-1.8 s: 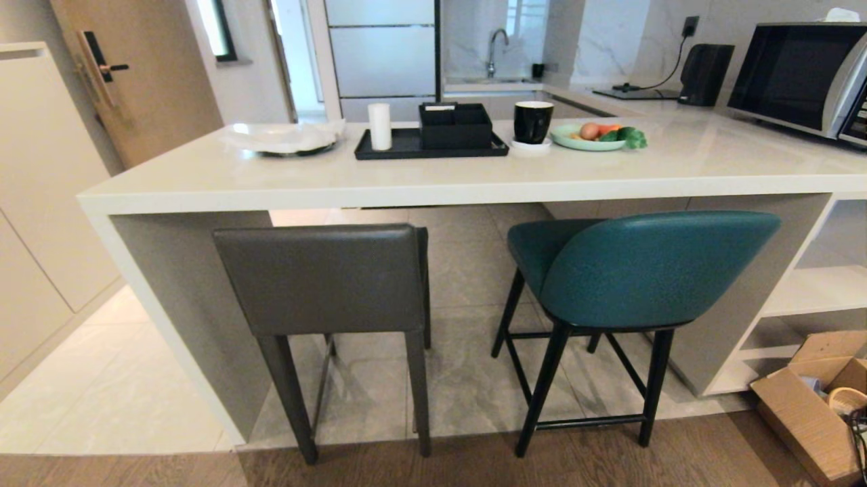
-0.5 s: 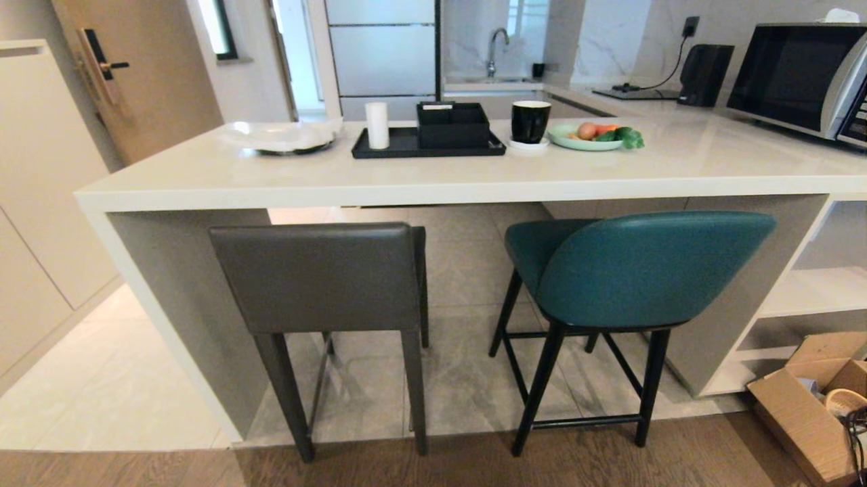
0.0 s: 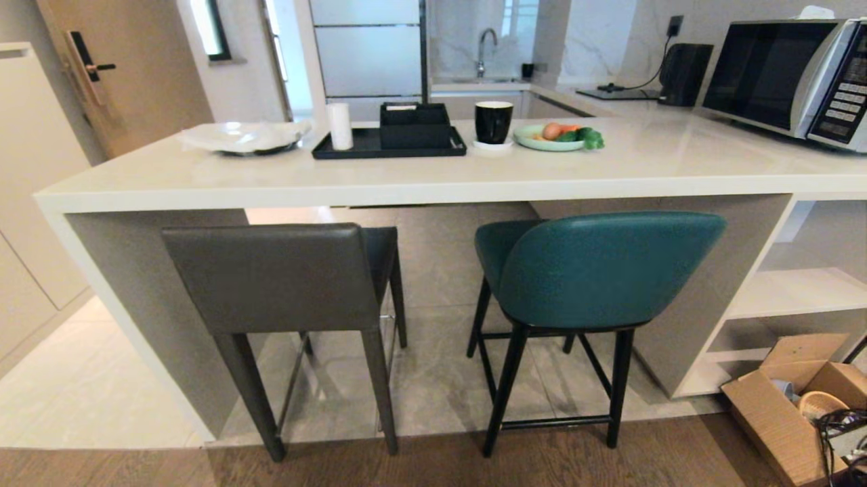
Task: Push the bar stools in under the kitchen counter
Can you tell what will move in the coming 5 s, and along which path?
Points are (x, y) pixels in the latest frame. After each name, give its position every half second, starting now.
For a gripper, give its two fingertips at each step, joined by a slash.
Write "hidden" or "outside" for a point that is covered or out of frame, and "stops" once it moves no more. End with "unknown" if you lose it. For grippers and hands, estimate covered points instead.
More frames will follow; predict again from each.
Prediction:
teal bar stool: (583, 300) (541, 302) (503, 303) (484, 307) (465, 311) (451, 321) (455, 354) (458, 365) (459, 359) (461, 353) (461, 349)

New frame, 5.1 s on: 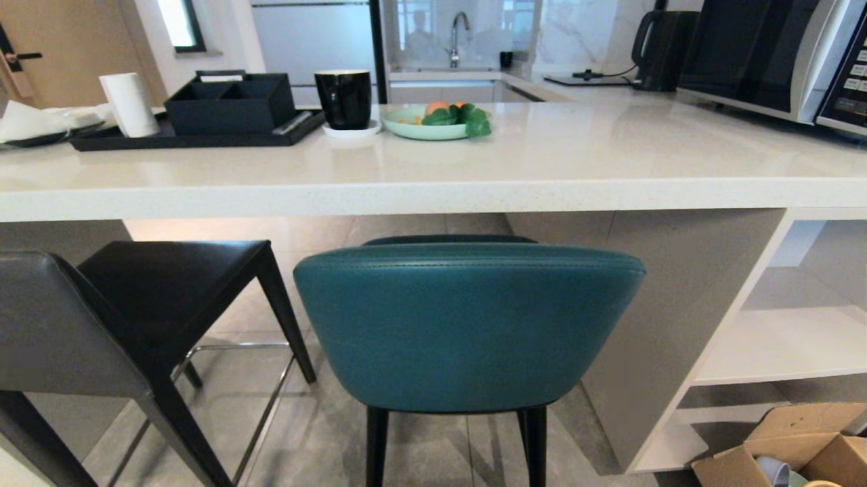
robot's left gripper: outside outside (92, 350)/(95, 350) (210, 283)/(212, 283) (271, 292)/(272, 292) (275, 235)/(277, 235) (307, 214)/(309, 214) (328, 211)/(329, 211) (328, 226)/(330, 226) (323, 255)/(325, 255) (331, 263)/(333, 263)
robot's right gripper: outside outside (833, 359)/(834, 359) (693, 315)/(695, 315) (643, 314)/(644, 314) (621, 283)/(622, 283) (608, 249)/(609, 249) (571, 251)/(572, 251) (570, 260)/(572, 260) (576, 263)/(577, 263) (576, 266)/(577, 266)

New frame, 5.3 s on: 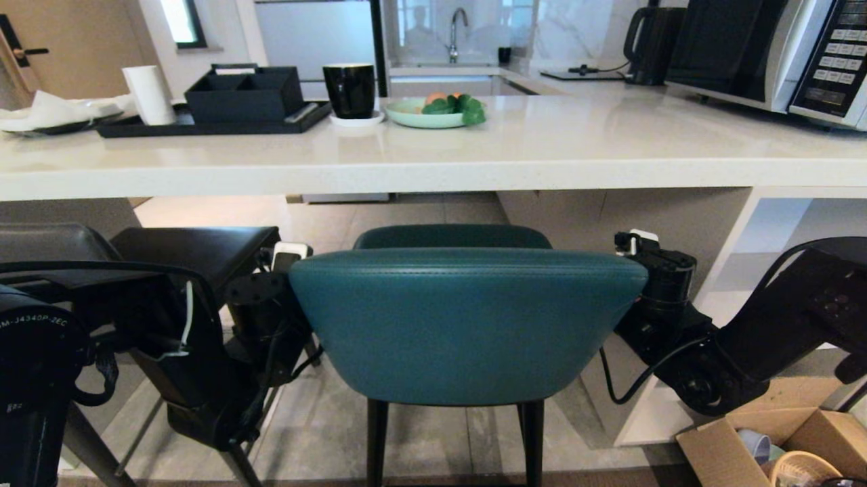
teal bar stool: (461, 345) (461, 351) (461, 360) (461, 375) (461, 386) (467, 389) (470, 390) (468, 386) (467, 387) (464, 391) (458, 395)
robot's left gripper: (337, 264)/(339, 264) (339, 261)/(341, 262) (344, 280)/(346, 280) (341, 298)/(342, 298) (336, 305)/(338, 306) (341, 302)/(343, 302) (342, 301)/(344, 301) (343, 299)/(345, 299) (342, 298)/(344, 299) (325, 293)/(327, 294) (254, 281)/(256, 281)
robot's right gripper: (574, 264)/(575, 265) (573, 262)/(574, 262) (571, 274)/(572, 274) (570, 281)/(571, 281) (570, 282)/(571, 282) (577, 293)/(578, 293) (576, 290)/(577, 291) (573, 286)/(574, 286) (573, 286)/(575, 287) (584, 288)/(585, 288) (644, 274)/(645, 275)

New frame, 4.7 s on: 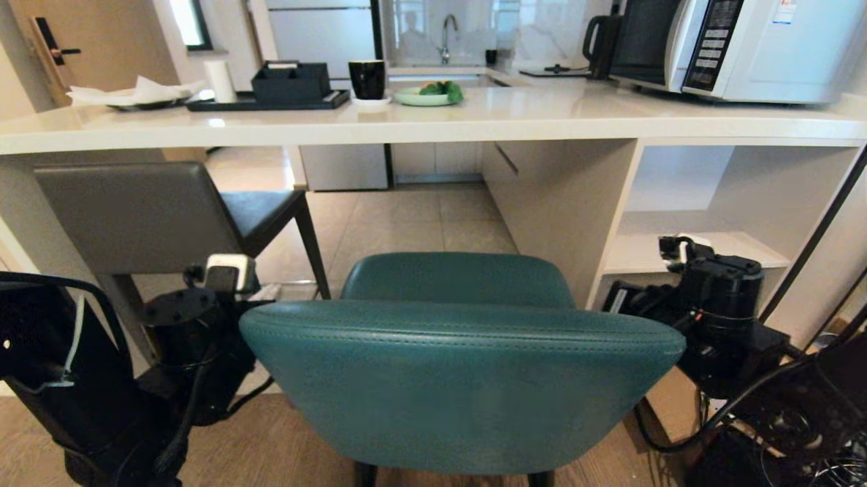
teal bar stool: (458, 395) (458, 395) (458, 395) (458, 395) (458, 395) (458, 395) (458, 395) (458, 395) (454, 371) (462, 357) (509, 357)
robot's left gripper: (279, 280)/(282, 280) (233, 281)/(236, 281) (156, 250)/(159, 250) outside outside outside outside outside stops
robot's right gripper: (614, 277)/(615, 277) (670, 271)/(672, 272) (784, 231)/(785, 231) outside outside outside outside outside stops

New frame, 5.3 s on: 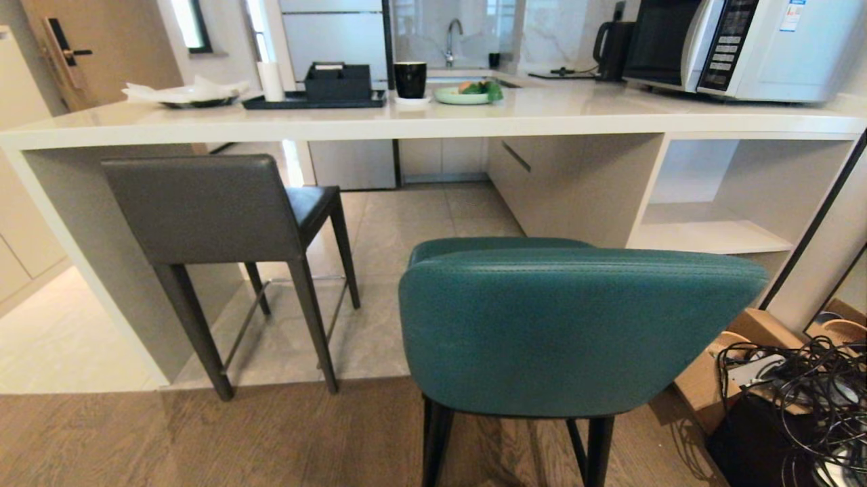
teal bar stool: (549, 357) (617, 356) (673, 355) (713, 353) (745, 349) (765, 348) (776, 353) (797, 390) (815, 418) (826, 431) (830, 433)

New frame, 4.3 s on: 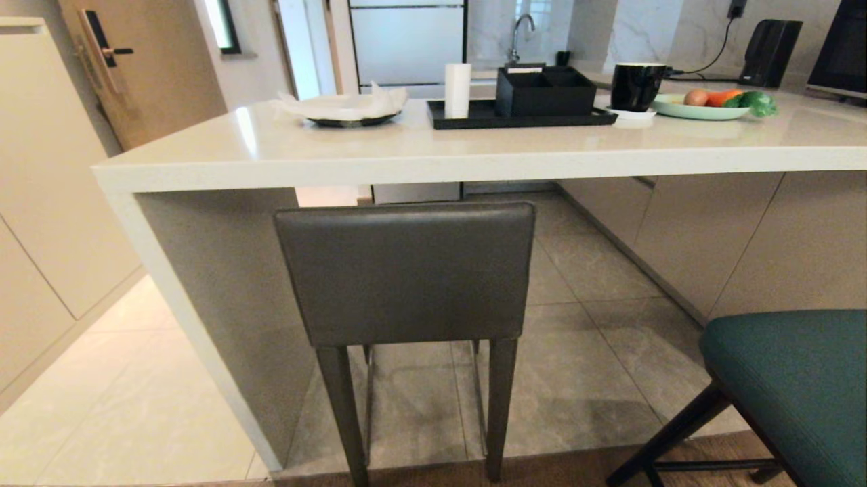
teal bar stool: (824, 430) (828, 432) (833, 434) (837, 436) (841, 438) (853, 438) (853, 437) (852, 436) (851, 435) (845, 435) (836, 440)

